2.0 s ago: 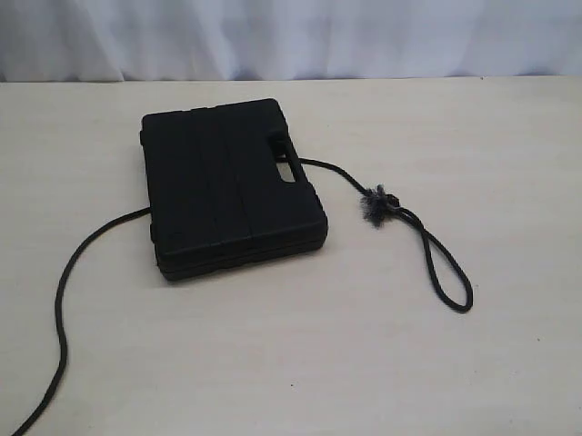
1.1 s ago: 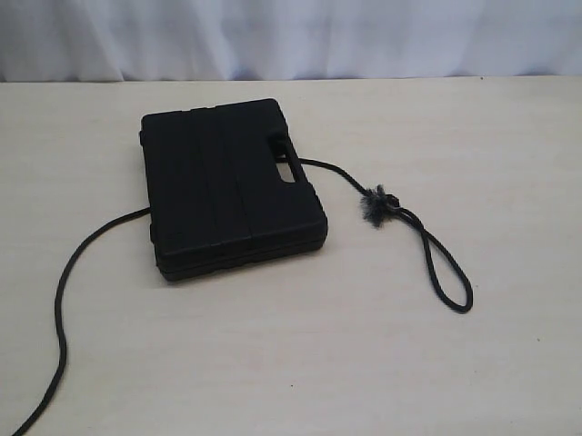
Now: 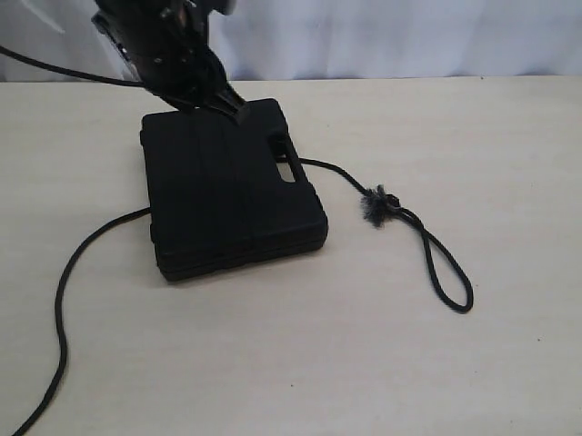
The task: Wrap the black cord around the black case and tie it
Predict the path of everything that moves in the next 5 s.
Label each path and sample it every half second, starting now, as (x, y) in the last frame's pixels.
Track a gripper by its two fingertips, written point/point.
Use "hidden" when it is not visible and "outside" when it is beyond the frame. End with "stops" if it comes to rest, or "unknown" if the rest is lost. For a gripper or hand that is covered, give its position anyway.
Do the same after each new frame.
black plastic case: (231, 188) (231, 188) (231, 188) (231, 188) (231, 188) (231, 188) (231, 188) (235, 185) (252, 171) (254, 155) (248, 147)
black cord with knotted loop: (256, 246) (256, 246) (256, 246) (256, 246) (256, 246) (256, 246) (256, 246) (261, 247) (283, 248) (295, 248) (295, 248)
robot's left gripper: (190, 103)/(190, 103) (284, 123)/(284, 124) (266, 114)/(274, 122) (196, 45)/(219, 69) (169, 123)/(194, 146) (182, 157)/(204, 181) (178, 178)/(198, 202) (178, 178)/(198, 202) (170, 175)/(189, 201) (171, 146)/(192, 178) (241, 204)/(268, 270)
robot's right gripper: outside outside outside (546, 22)/(551, 24) (370, 91)/(380, 88) (307, 159)/(339, 149) (282, 162)/(315, 155) (287, 173)/(297, 172) (285, 123)/(302, 124) (266, 81)/(284, 88) (258, 75)/(276, 84)

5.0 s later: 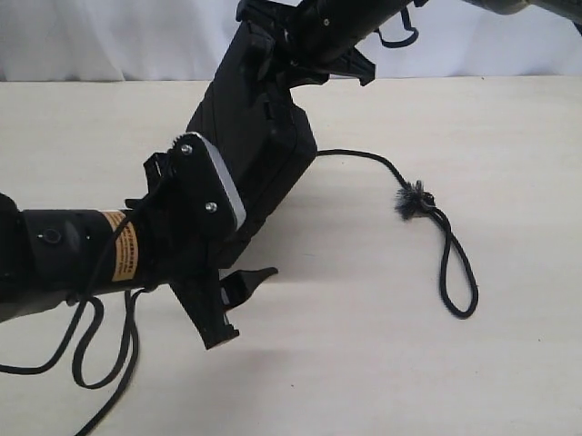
black plastic case: (248, 147) (248, 144) (247, 143) (246, 142) (245, 141) (244, 143) (243, 144) (240, 143) (227, 132) (217, 124) (221, 124)
robot's left gripper: (241, 204)/(268, 270) (211, 148)/(253, 203) (217, 153)/(258, 210) (223, 172)/(261, 232) (119, 134)/(179, 173) (179, 154)/(230, 192) (156, 147)/(210, 207) (195, 165)/(246, 228) (168, 160)/(231, 226) (167, 137)/(238, 182) (187, 147)/(254, 195)
robot's right gripper: (258, 75)/(276, 84) (258, 71)/(275, 80) (252, 71)/(270, 80) (251, 71)/(269, 80) (250, 73)/(268, 81) (249, 76)/(267, 83) (248, 75)/(266, 83) (237, 69)/(254, 78) (192, 43)/(210, 57) (192, 34)/(209, 48) (192, 33)/(208, 46)

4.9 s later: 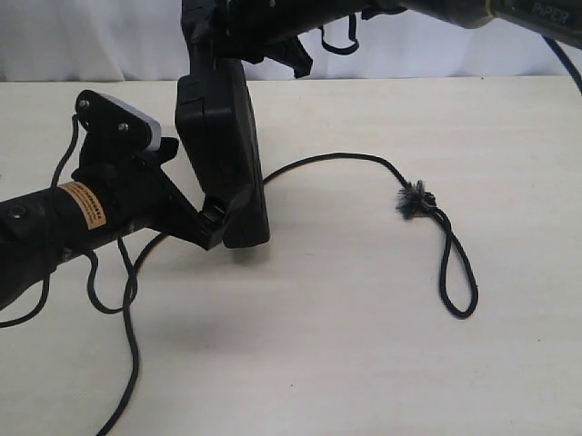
black plastic case: (221, 124) (221, 124) (227, 124) (226, 124) (226, 122) (227, 122) (254, 128) (287, 134) (300, 131) (274, 119) (260, 113)
black cord with knotted loop: (298, 248) (298, 248) (298, 248) (298, 248) (298, 248) (298, 248) (303, 252) (310, 256) (306, 257) (285, 251) (269, 249)
robot's left gripper: (180, 148)/(248, 193) (193, 143)/(260, 188) (197, 132)/(265, 177) (176, 155)/(244, 198) (183, 146)/(265, 195) (198, 148)/(283, 172) (222, 157)/(303, 175) (211, 152)/(264, 161) (241, 159)/(277, 195) (190, 146)/(230, 175) (190, 147)/(230, 175)
robot's right gripper: (192, 34)/(208, 47) (192, 32)/(208, 45) (192, 32)/(208, 45) (192, 32)/(207, 45) (194, 28)/(208, 41) (193, 30)/(207, 42) (194, 31)/(207, 42) (223, 38)/(235, 49) (461, 40)/(465, 39) (424, 194)/(466, 173) (396, 221)/(427, 214)

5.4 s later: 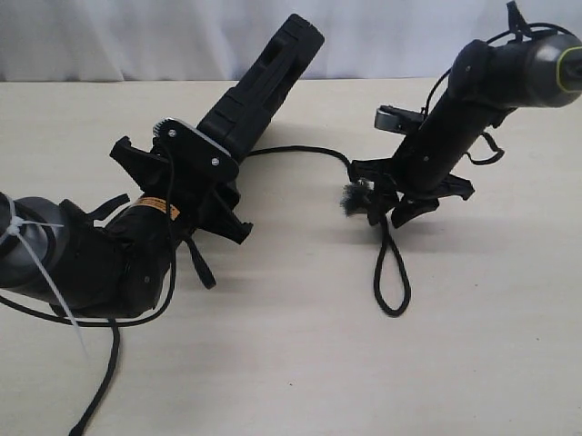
black plastic case: (249, 109) (249, 109) (249, 109) (249, 109) (249, 109) (249, 109) (243, 122) (237, 135) (234, 143) stops
black cord with knotted loop: (256, 247) (244, 245) (231, 243) (219, 234) (207, 219) (195, 204) (191, 201) (188, 198) stops
robot's left gripper: (190, 146)/(230, 174) (190, 146)/(230, 174) (190, 146)/(230, 174) (190, 146)/(230, 174) (191, 147)/(230, 175) (191, 147)/(230, 175) (199, 150)/(241, 187) (171, 98)/(250, 136) (138, 27)/(208, 33) (192, 101)/(245, 90) (231, 94)/(234, 93)
robot's right gripper: (369, 223)/(393, 226) (404, 224)/(386, 209) (380, 235)/(360, 226) (326, 208)/(325, 204) (367, 157)/(369, 154) (289, 110)/(292, 107) (295, 90)/(299, 88) (295, 108)/(299, 106) stops

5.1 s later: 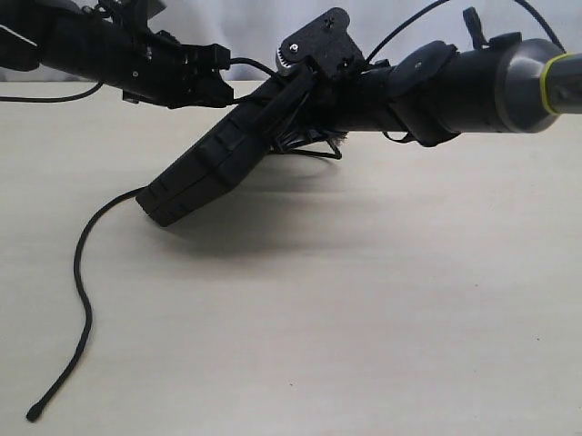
black plastic case: (234, 143) (231, 141) (262, 195) stops
black cord with knotted loop: (186, 195) (185, 196) (192, 213) (192, 213) (192, 213) (192, 213) (192, 213) (192, 213) (195, 209) (202, 194) (229, 146)
robot's left gripper: (232, 94)/(234, 94) (233, 94)/(234, 94) (237, 98)/(238, 97) (238, 99)/(239, 99) (238, 99)/(239, 99) (235, 96)/(236, 96) (152, 84)/(175, 111) (109, 232)/(77, 266) (108, 281)/(95, 292) (74, 256)/(73, 257) (130, 139)/(131, 140)
robot's right gripper: (294, 111)/(298, 109) (269, 129)/(301, 110) (359, 163)/(397, 150) (331, 167)/(361, 148) (288, 198)/(308, 160) (278, 170)/(280, 167) (277, 171)/(280, 168) (277, 171)/(279, 168) (277, 170)/(280, 168) (282, 165)/(285, 163) (273, 172)/(276, 169)

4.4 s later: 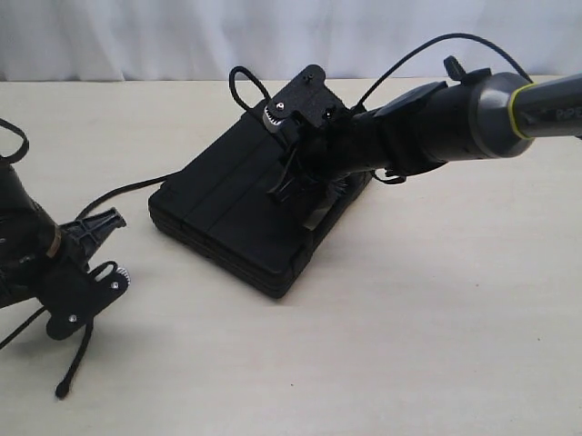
black plastic case: (259, 196) (259, 196) (254, 198) (248, 200) stops
black cord with knotted loop: (195, 206) (228, 145) (231, 150) (235, 155) (238, 160) (239, 162) (239, 162) (235, 163) (230, 166) stops
robot's left gripper: (80, 276)/(78, 277) (124, 131)/(125, 132) (147, 146)/(149, 147) (158, 131)/(159, 132) (219, 134)/(220, 135) (221, 131)/(222, 132) (222, 130)/(223, 131) (218, 126)/(220, 127) (159, 80)/(193, 116) (221, 88)/(251, 122) (221, 92)/(250, 125)
robot's right gripper: (282, 165)/(285, 163) (276, 170)/(279, 167) (256, 176)/(259, 174) (258, 172)/(260, 170) (261, 184)/(265, 181) (250, 136)/(296, 109) (241, 104)/(271, 97) (254, 93)/(258, 92) (250, 48)/(254, 47) stops

